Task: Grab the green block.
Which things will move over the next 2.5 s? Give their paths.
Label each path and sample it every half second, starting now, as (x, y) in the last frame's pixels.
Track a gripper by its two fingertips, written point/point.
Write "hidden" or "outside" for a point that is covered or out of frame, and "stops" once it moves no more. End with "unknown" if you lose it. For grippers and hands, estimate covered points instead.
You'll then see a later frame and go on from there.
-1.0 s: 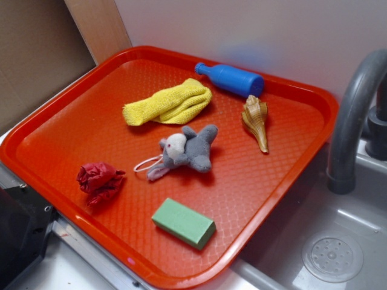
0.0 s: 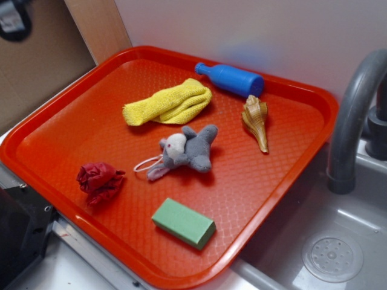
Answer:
green block: (183, 223) (183, 223) (183, 223) (183, 223) (187, 216) (160, 213)
black robot gripper: outside outside (112, 213)/(164, 164) (156, 238)/(198, 194) (181, 233)/(197, 207) (155, 230)/(170, 203)

